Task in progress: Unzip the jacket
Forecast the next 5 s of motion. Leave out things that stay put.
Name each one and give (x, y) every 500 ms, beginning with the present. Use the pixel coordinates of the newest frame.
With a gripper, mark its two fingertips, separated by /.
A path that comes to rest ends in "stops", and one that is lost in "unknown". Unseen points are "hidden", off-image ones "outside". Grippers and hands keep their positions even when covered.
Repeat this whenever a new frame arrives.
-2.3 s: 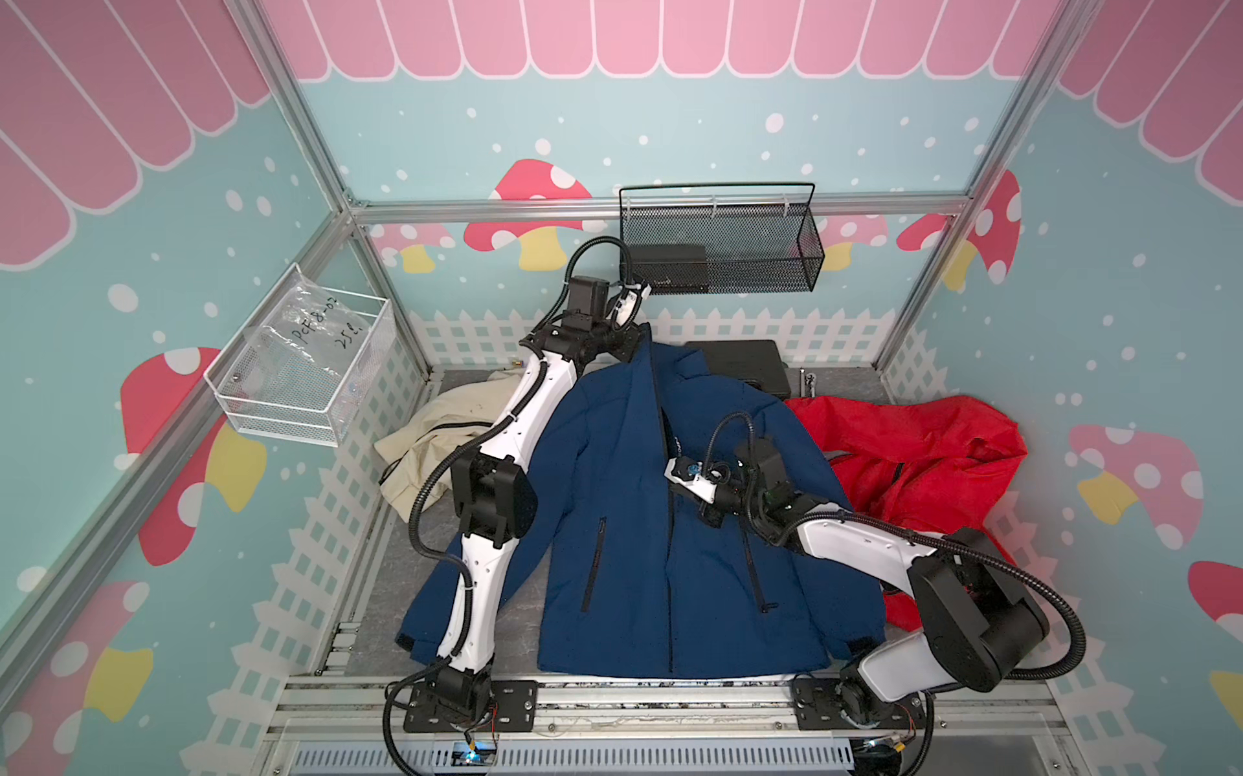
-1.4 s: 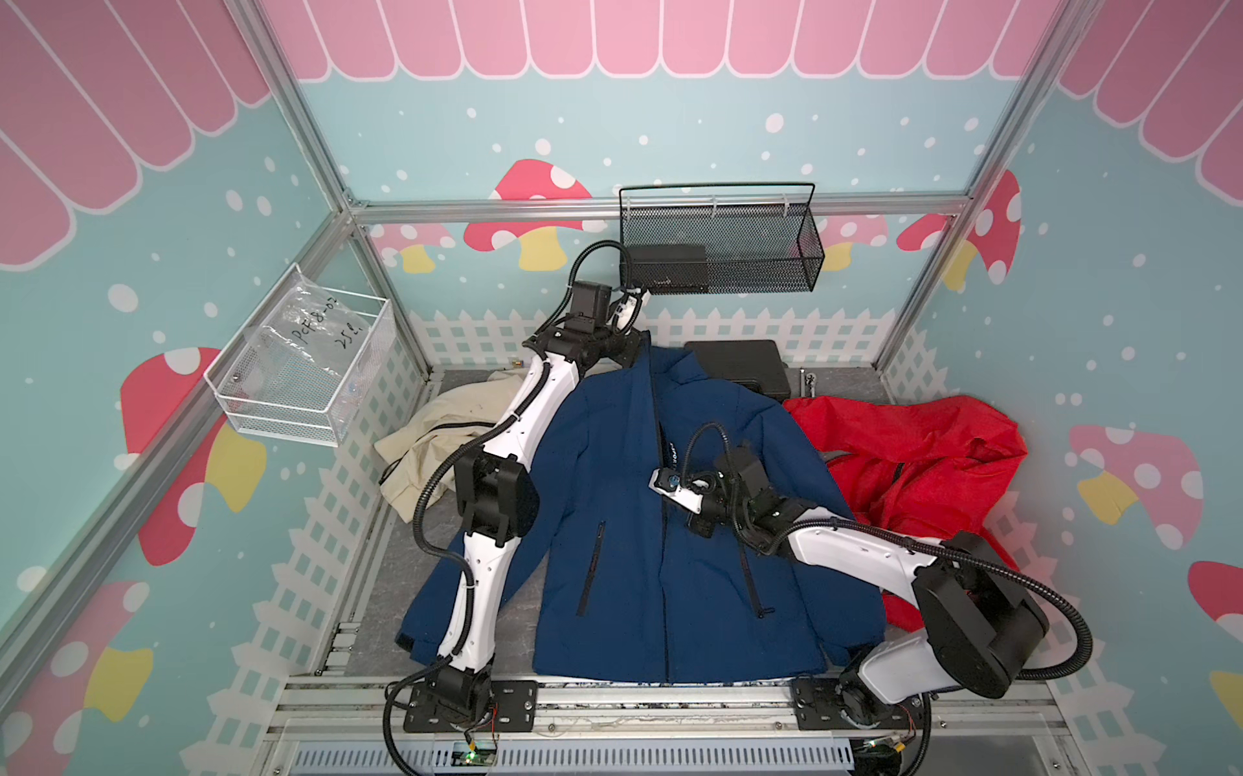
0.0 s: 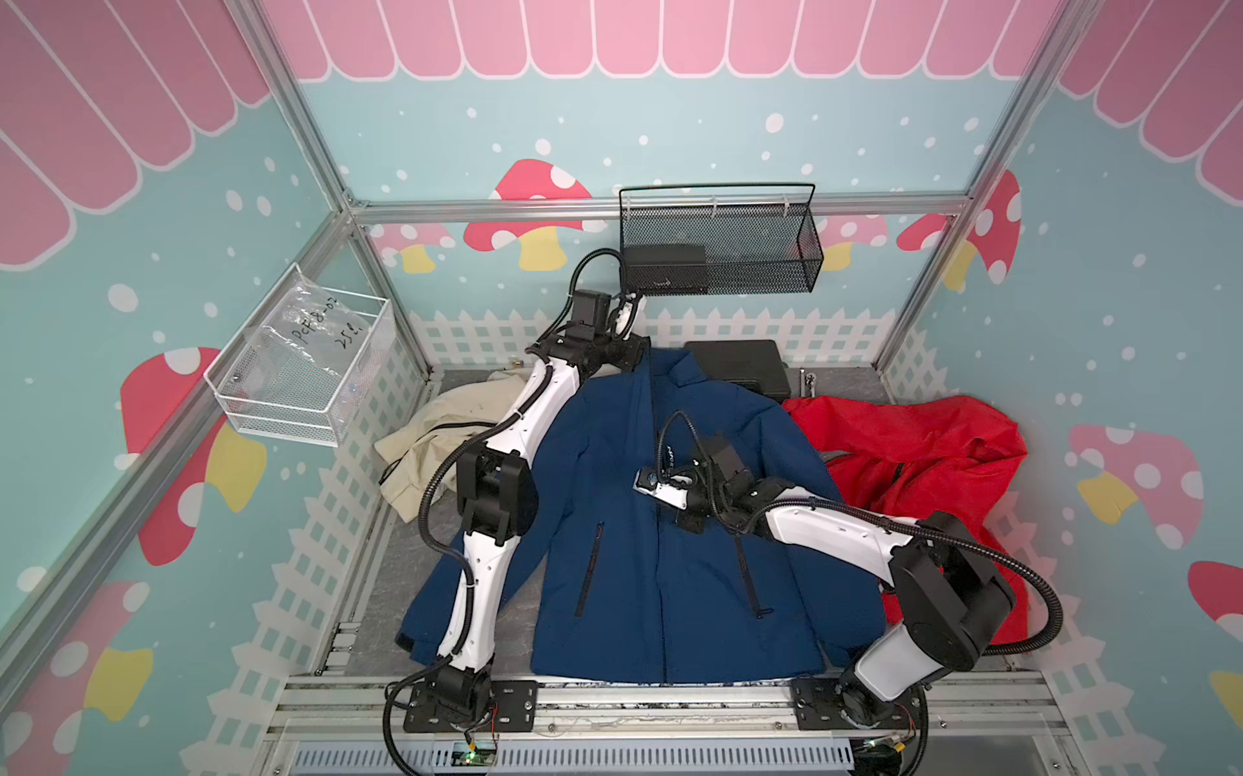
robot's left gripper: (638, 343)/(639, 343) (580, 357)/(608, 358) (626, 440)/(650, 430) (638, 484)/(663, 470) (656, 493)/(668, 485) (664, 488)/(665, 488) (665, 479)/(666, 478) (659, 464)/(660, 463) stops
robot's right gripper: (658, 503)/(658, 502) (663, 518)/(663, 517) (668, 507)/(668, 506) (665, 502)/(665, 501) (662, 497)/(662, 496) (664, 502)/(665, 501) (666, 515)/(666, 514) (669, 531)/(669, 530) (673, 549)/(674, 548) (672, 562)/(672, 561) (669, 582)/(670, 581)

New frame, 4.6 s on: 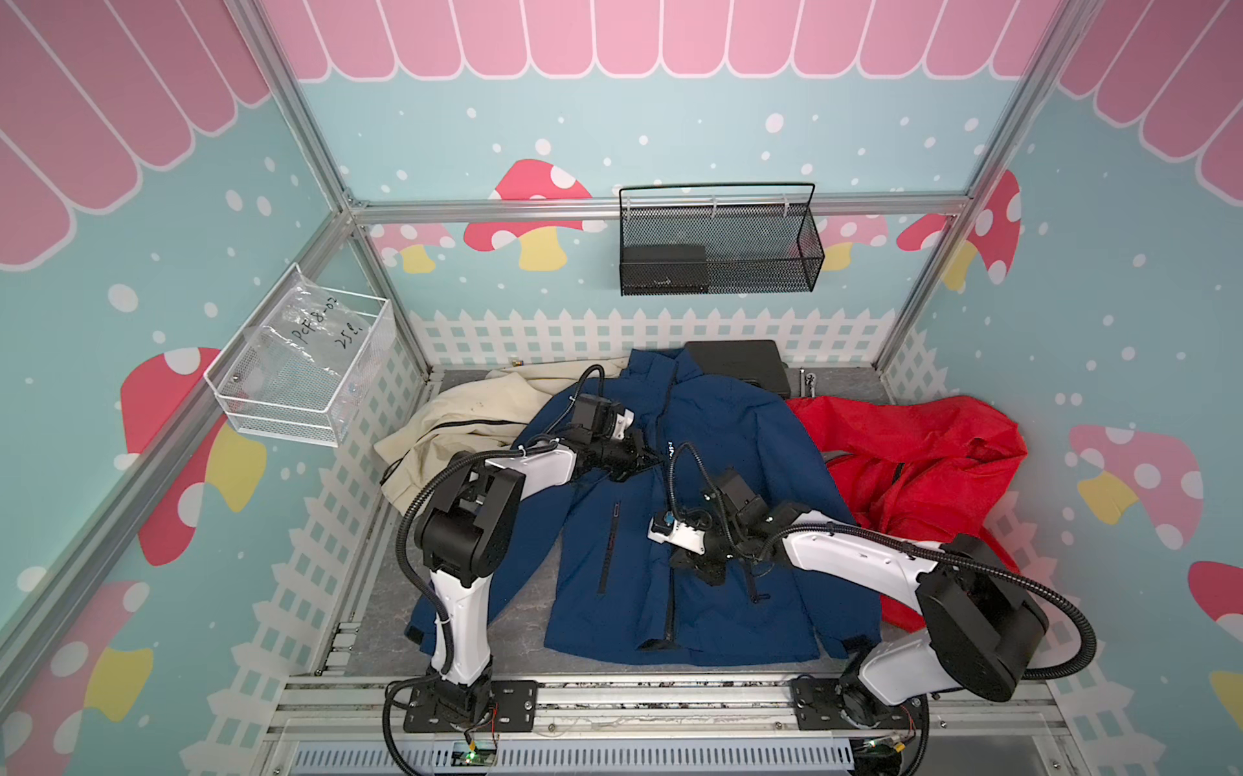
robot's left gripper: (661, 459)/(662, 458) (661, 458)/(661, 458) (657, 450)/(658, 449) (652, 447)/(652, 446) (633, 427)/(633, 427) (613, 440)/(628, 425) (569, 456)/(593, 444) (557, 501)/(585, 489) (566, 508)/(589, 496) (568, 503)/(569, 503) (563, 501)/(563, 501)
robot's right gripper: (671, 566)/(671, 565) (669, 585)/(669, 583) (665, 598)/(665, 597) (662, 609)/(662, 608) (664, 622)/(664, 621) (647, 570)/(654, 539) (724, 455)/(747, 449) (744, 408)/(779, 401) (740, 415)/(768, 408) (771, 404)/(772, 404) (779, 391)/(780, 391)

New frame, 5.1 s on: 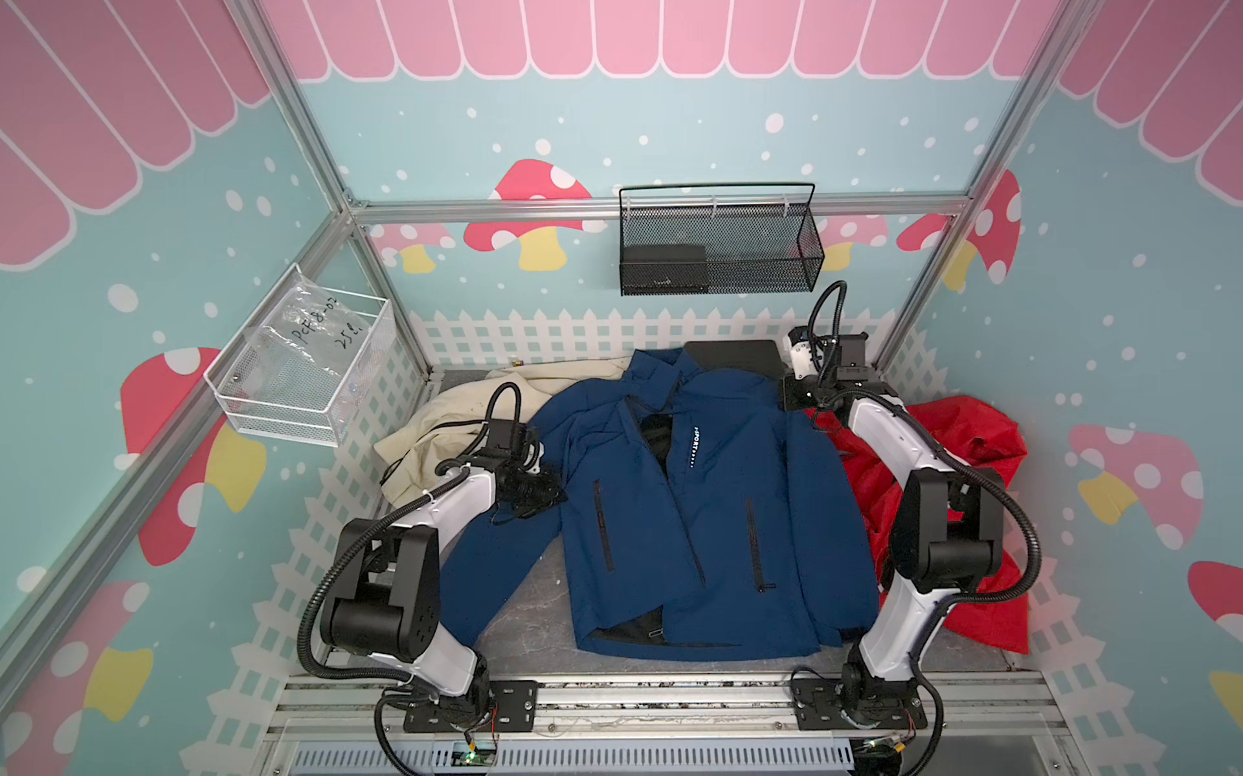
blue jacket: (670, 504) (647, 506) (590, 496) (534, 491) (552, 496) stops
red jacket: (926, 508) (926, 508) (926, 508) (926, 508) (926, 508) (926, 508) (926, 508) (926, 508) (926, 508) (883, 492) (774, 439)
robot's left gripper: (565, 497)/(566, 497) (569, 465)/(569, 465) (542, 405)/(543, 404) (488, 378)/(491, 376) (462, 367)/(496, 350) (578, 383)/(608, 384) (625, 408)/(652, 409) (632, 419)/(656, 422) (635, 424)/(658, 426) (639, 412)/(661, 415) (636, 377)/(658, 383)
robot's right gripper: (775, 386)/(776, 386) (661, 379)/(662, 379) (563, 355)/(564, 354) (514, 356)/(522, 349) (591, 367)/(623, 347) (785, 379)/(832, 380) (824, 415)/(874, 422) (953, 421)/(1016, 452) (952, 477)/(990, 503) (843, 374)/(844, 374) (667, 297)/(669, 297)

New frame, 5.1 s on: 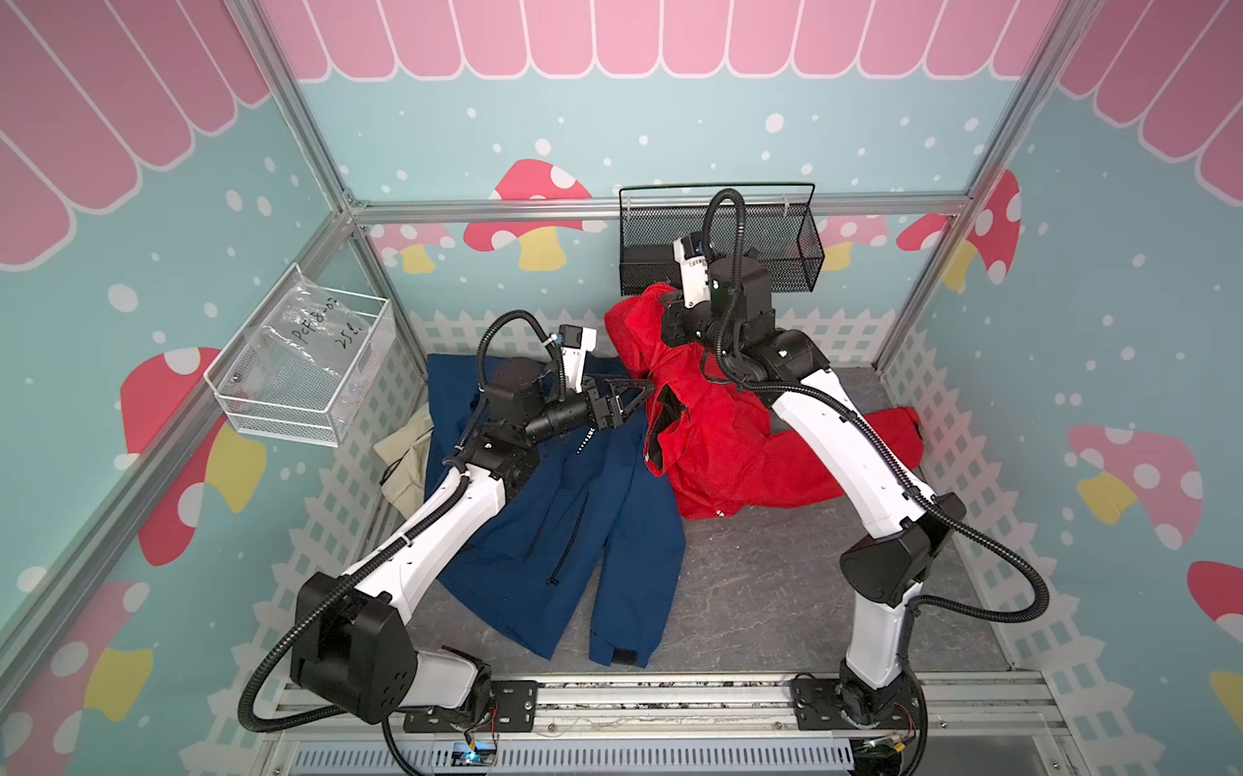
red jacket: (744, 425) (740, 425) (738, 429) (719, 434) (689, 438) (667, 453) (660, 460) (688, 442) (719, 423) (650, 469) (622, 492)
robot's left gripper: (631, 381)/(653, 386) (635, 405)/(661, 404) (642, 397)/(668, 392) (630, 386)/(631, 386) (580, 390)/(581, 390) (535, 419)/(536, 419) (526, 427)/(527, 427) (538, 387)/(539, 386) (633, 236)/(634, 236) (497, 357)/(498, 356) (471, 400)/(472, 400)
robot's right gripper: (663, 297)/(664, 297) (653, 305)/(654, 305) (641, 324)/(642, 324) (639, 337)/(673, 327) (725, 397)/(758, 377) (722, 429)/(749, 420) (707, 458)/(725, 441) (714, 437)/(714, 437) (827, 347)/(828, 346) (686, 442)/(710, 409) (736, 407)/(767, 403)

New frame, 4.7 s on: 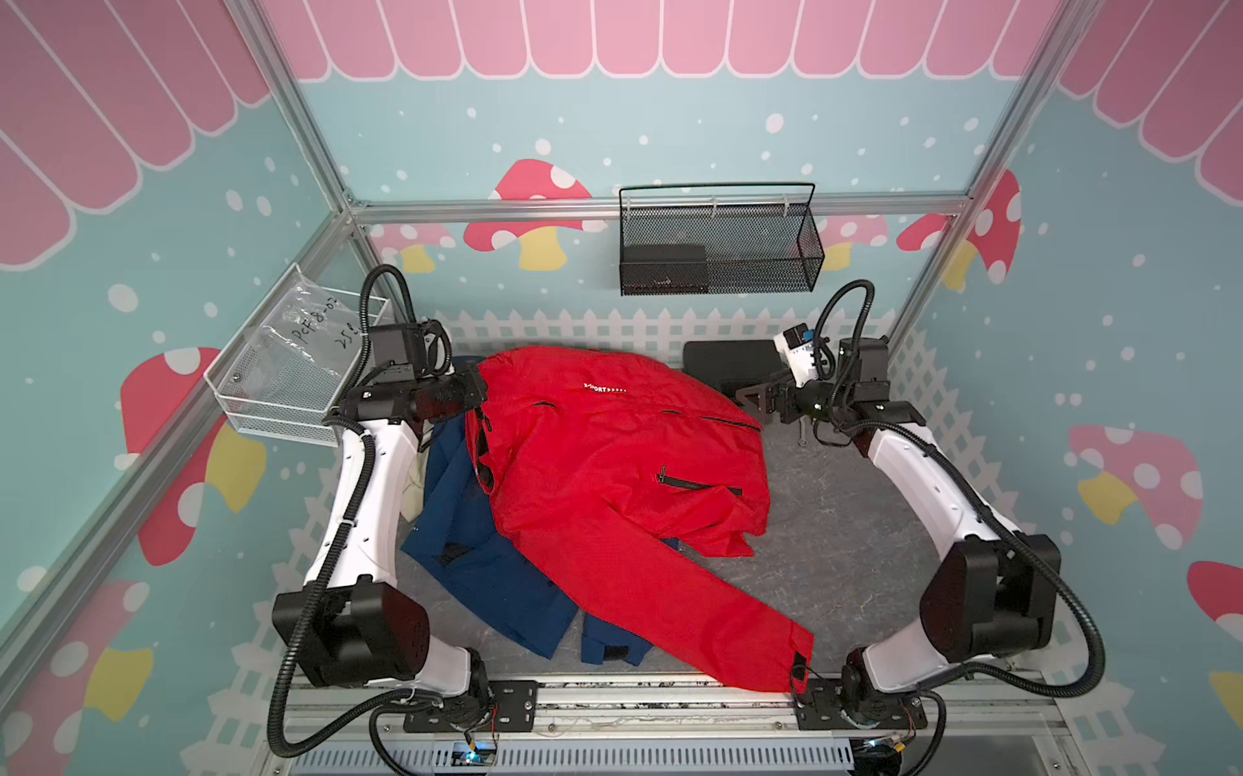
red jacket: (625, 491) (620, 493) (616, 495) (617, 495) (618, 495) (618, 495) (618, 495) (619, 495) (620, 495) (625, 493) (642, 438)
robot's left gripper: (483, 386)/(483, 386) (462, 407)/(463, 407) (453, 423)/(454, 423) (458, 429)/(459, 428) (462, 424)/(462, 424) (463, 424)/(463, 424) (463, 425)/(464, 425) (465, 425)/(466, 424) (466, 425)/(467, 425) (471, 411)/(472, 410) (530, 239)/(531, 239)
robot's right gripper: (737, 394)/(768, 380) (747, 412)/(772, 416) (742, 420)/(758, 428) (731, 424)/(743, 430) (732, 430)/(749, 438) (733, 432)/(734, 433) (738, 414)/(750, 419) (738, 421)/(754, 429) (729, 425)/(736, 428) (747, 408)/(748, 408) (787, 407)/(788, 407)

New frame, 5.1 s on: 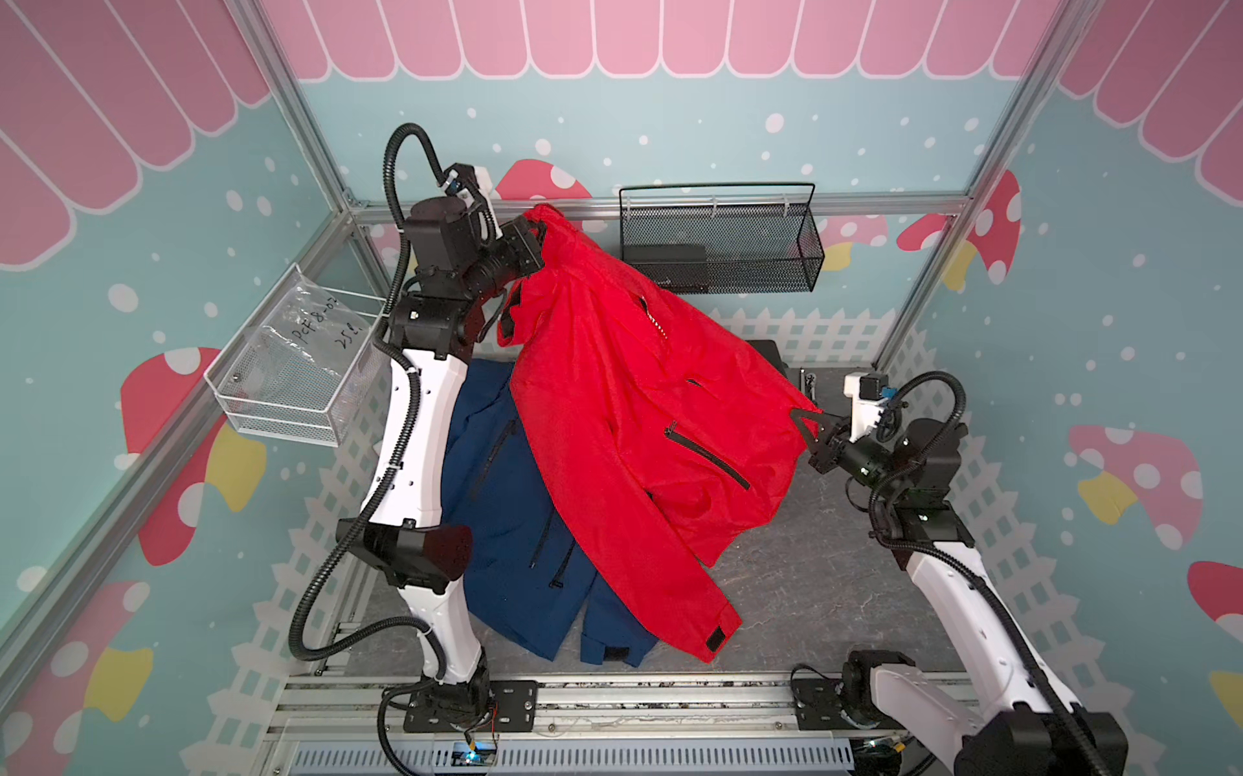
red jacket: (645, 427) (637, 392) (642, 448) (645, 466) (645, 466) (645, 466) (645, 466) (645, 466) (598, 471) (602, 467) (614, 460)
robot's left gripper: (540, 225)/(540, 224) (524, 145)/(524, 145) (531, 263)/(553, 247) (461, 424)/(495, 397) (503, 471)/(529, 448) (536, 472)/(555, 458) (540, 466)/(540, 466) (526, 466)/(527, 466) (506, 402)/(507, 402) (477, 330)/(478, 329) (447, 432)/(447, 432)
robot's right gripper: (792, 411)/(793, 410) (784, 443)/(785, 442) (767, 469)/(791, 456) (762, 418)/(795, 415) (746, 395)/(772, 389) (715, 387)/(741, 375) (691, 377)/(714, 361) (685, 375)/(691, 371) (712, 355)/(712, 355) (745, 387)/(755, 382) (731, 401)/(756, 394)

